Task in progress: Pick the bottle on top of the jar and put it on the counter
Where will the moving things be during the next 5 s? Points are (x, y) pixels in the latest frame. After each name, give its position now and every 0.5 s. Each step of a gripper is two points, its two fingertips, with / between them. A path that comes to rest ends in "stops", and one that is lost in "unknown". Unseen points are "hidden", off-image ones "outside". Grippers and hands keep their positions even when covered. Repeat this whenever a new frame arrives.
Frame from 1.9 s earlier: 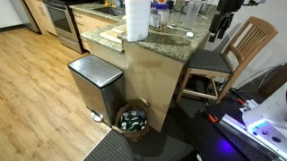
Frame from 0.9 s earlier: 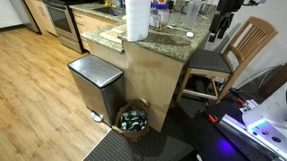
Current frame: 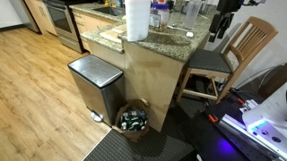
gripper: (218, 38)/(211, 42) (217, 34)/(209, 39) outside outside outside outside outside outside outside stops

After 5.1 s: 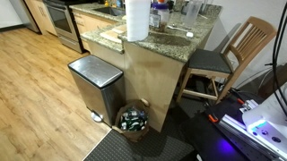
small bottle with orange label: (161, 0) (160, 0) (160, 0) hidden hidden (213, 5) (210, 12) (197, 26) (194, 27) (192, 27) (189, 23)
gripper: outside outside outside outside outside (218, 1)/outside (215, 8)/(208, 4) (201, 24)/(196, 23) (197, 26)/(192, 25) (195, 21)/(191, 22) (192, 18)/(188, 19)

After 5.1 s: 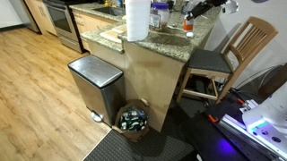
small bottle with orange label: (188, 22) (187, 22) (185, 22) (184, 23) (184, 24) (179, 19) (176, 25) (175, 30) stops
gripper: (192, 18)/(188, 19) (192, 20)/(188, 20) (190, 21)/(187, 22) (188, 18)/(185, 19) (188, 20)/(185, 22) (179, 10)/(176, 12) (177, 23)/(174, 26) (178, 27)/(175, 29) (179, 29)/(176, 31) (180, 30)/(176, 32) (185, 30)/(179, 32)

